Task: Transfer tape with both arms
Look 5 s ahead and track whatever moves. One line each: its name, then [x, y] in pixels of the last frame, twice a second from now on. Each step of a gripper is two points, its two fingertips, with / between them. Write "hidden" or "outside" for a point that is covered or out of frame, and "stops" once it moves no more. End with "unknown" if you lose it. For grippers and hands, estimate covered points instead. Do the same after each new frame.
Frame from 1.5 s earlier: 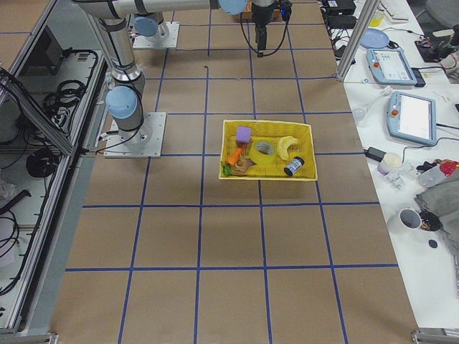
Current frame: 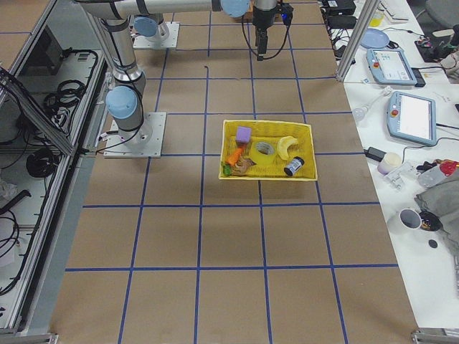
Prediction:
yellow tape roll: [263, 152] [263, 152] [263, 152] [263, 152] [263, 152] [263, 152] [266, 145] [272, 128] [277, 112] [279, 96] [272, 79]
robot's right gripper: [258, 47]/[260, 60] [259, 48]/[260, 62] [262, 54]/[264, 68] [270, 71]/[274, 86] [272, 117]/[279, 133] [264, 145]/[272, 160] [263, 153]/[268, 165] [267, 158]/[269, 162] [280, 140]/[282, 143] [285, 94]/[286, 97] [274, 73]/[275, 76]

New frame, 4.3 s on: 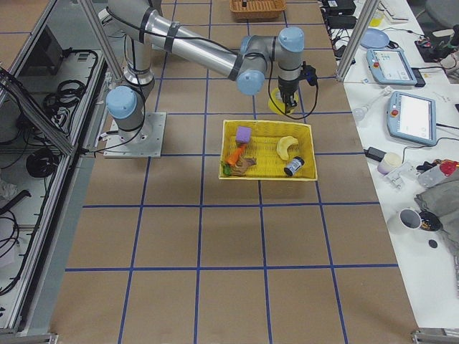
yellow tape roll: [281, 102] [274, 85] [267, 70] [264, 76] stops
robot's left gripper: outside/[245, 8] outside/[245, 8] outside/[245, 7] outside/[245, 7] outside/[245, 7] outside/[246, 8] [249, 5]/[250, 13] [253, 25]/[255, 33] [262, 44]/[264, 52] [264, 59]/[266, 67] [263, 64]/[264, 71]
robot's right gripper: [286, 109]/[287, 112] [279, 77]/[280, 80] [269, 75]/[269, 78] [266, 80]/[267, 83] [268, 64]/[271, 77] [261, 47]/[263, 61] [246, 42]/[247, 55] stops

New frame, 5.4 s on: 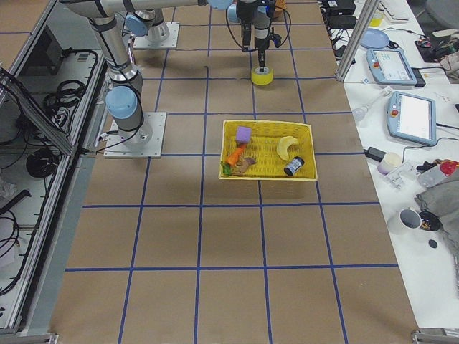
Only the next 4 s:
yellow tape roll: [262, 75] [265, 52] [265, 28] [260, 9] hidden hidden hidden hidden hidden
robot's left gripper: [262, 69]/[262, 71] [265, 51]/[265, 53] [265, 22]/[265, 23] outside/[257, 2] outside outside outside outside outside/[255, 3]

